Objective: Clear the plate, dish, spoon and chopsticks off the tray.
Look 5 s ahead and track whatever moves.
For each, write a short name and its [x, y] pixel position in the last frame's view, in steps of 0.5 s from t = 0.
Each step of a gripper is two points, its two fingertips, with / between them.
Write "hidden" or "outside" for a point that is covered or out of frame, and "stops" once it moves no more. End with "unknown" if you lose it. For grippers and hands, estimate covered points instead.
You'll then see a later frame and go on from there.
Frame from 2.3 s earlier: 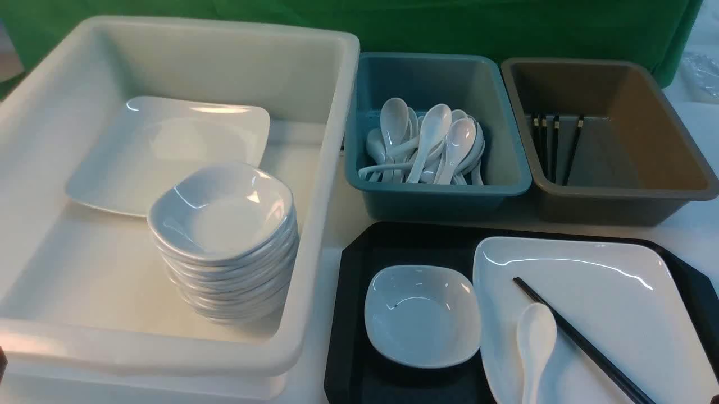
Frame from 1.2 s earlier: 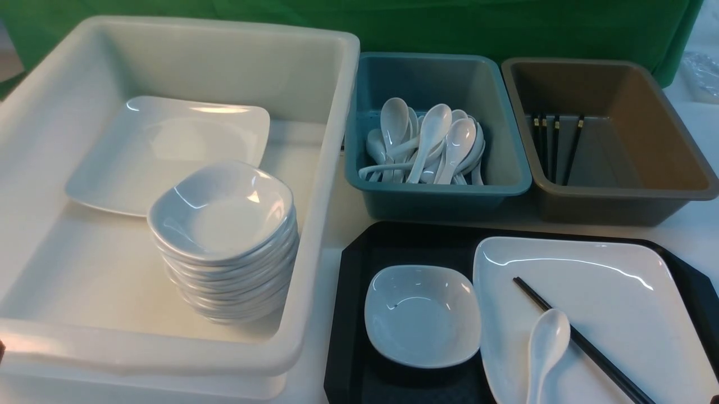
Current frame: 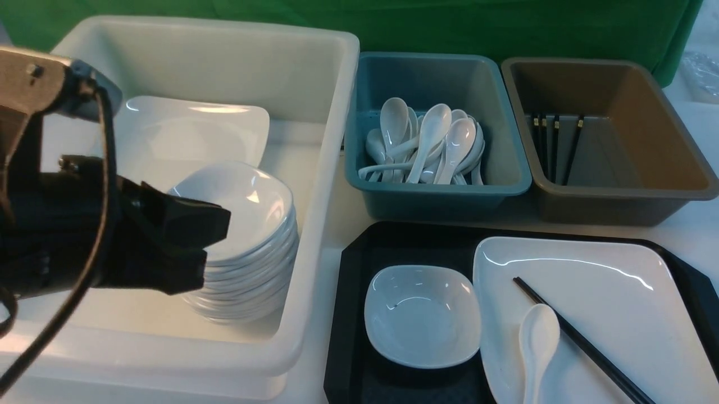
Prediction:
black chopstick: [588, 348] [588, 348] [588, 348] [588, 348] [591, 347] [605, 341] [622, 217] [615, 83] [562, 115] [550, 134] [557, 150]
black chopstick: [593, 347] [593, 347] [593, 347] [593, 347] [596, 345] [609, 339] [627, 217] [620, 82] [648, 139] [655, 159] [653, 159]
robot's left gripper: [217, 220]/[218, 220] [219, 202]/[220, 202] [216, 263]/[216, 263] [209, 254]/[209, 255] [208, 250]/[209, 251] [208, 250]/[209, 251] [192, 178]/[193, 179] [159, 90]/[160, 91] [174, 121]/[174, 121] [177, 144]/[178, 145] [179, 148]/[179, 148]
robot's right gripper: outside [703, 326]/outside [629, 361]/[665, 349] [612, 388]/[650, 375] [616, 388]/[639, 378] [621, 389]/[638, 382] [634, 303]/[645, 299] [610, 69]/[621, 70] [594, 96]/[625, 100] [585, 285]/[617, 285] [534, 377]/[576, 381]

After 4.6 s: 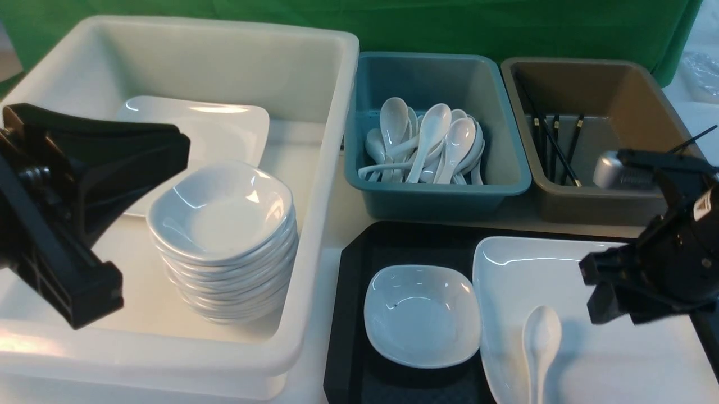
white soup spoon: [541, 357] [541, 357] [536, 357] [504, 279] [472, 201] [446, 139] stops
black chopstick: [550, 135] [558, 154] stops
robot's left gripper: [178, 146]/[179, 147] [179, 148]/[179, 148] [180, 151]/[181, 151] [181, 154]/[182, 155] [180, 151]/[181, 152] [180, 151]/[181, 152] [181, 159]/[182, 160] [182, 163]/[183, 164] stops
robot's right gripper: [590, 308]/[628, 310] [516, 379]/[558, 382] [509, 381]/[544, 383] [518, 355]/[527, 354] [483, 88]/[492, 90] [477, 102]/[503, 102] [560, 339]/[577, 327] outside/[523, 386] outside/[511, 380] outside/[508, 385] [524, 355]/[529, 349]

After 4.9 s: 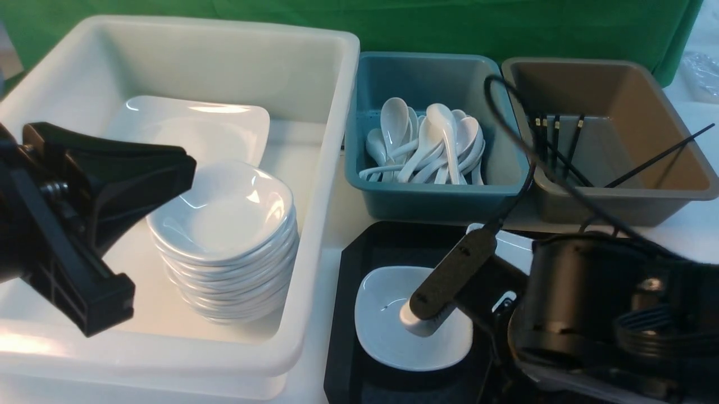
white square plate: [586, 323] [584, 307] [395, 76] [285, 86] [174, 95] [133, 99] [150, 118] [164, 142] [169, 154] stops
robot's left gripper: [184, 167]/[185, 168] [170, 163]/[170, 163] outside outside outside outside outside outside outside [256, 334]/[257, 335] [446, 356]/[452, 364]
robot's right gripper: [516, 366]/[522, 359] [539, 327]/[546, 321] [341, 89]/[345, 79] [158, 93]/[158, 86] [175, 150]/[174, 144] [185, 145]/[185, 139] [182, 144]/[181, 126] [177, 135]/[179, 91] [264, 33]/[270, 21] [587, 134]/[589, 132] outside

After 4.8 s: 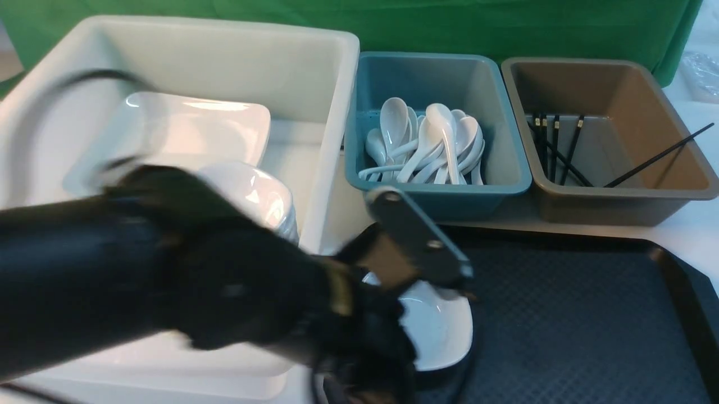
small white dish: [413, 318] [416, 310] [418, 302] [420, 259] [213, 192] [220, 206] stops
robot's left gripper: [398, 368]/[398, 369] [451, 327]/[478, 361] [445, 333]/[460, 353] [498, 247]/[501, 250] [238, 219]/[241, 222] [252, 228]/[272, 255] [185, 175]/[201, 188] [133, 255]/[134, 256] [164, 324]/[165, 324] [167, 334]/[168, 335] [167, 335]/[168, 336]

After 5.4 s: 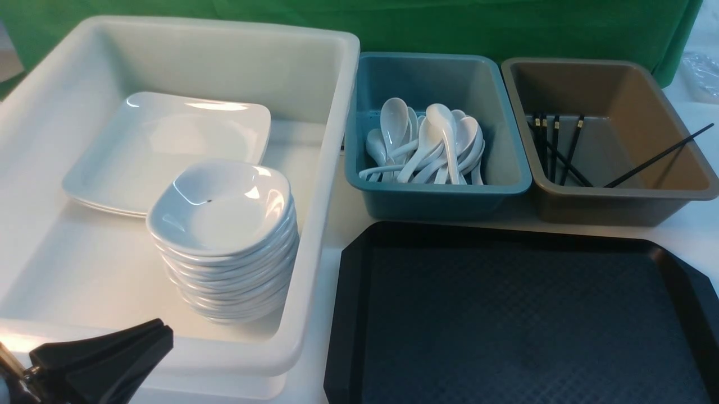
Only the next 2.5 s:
robot's left gripper: [167, 335]/[168, 336] [83, 281]/[85, 282] outside stops

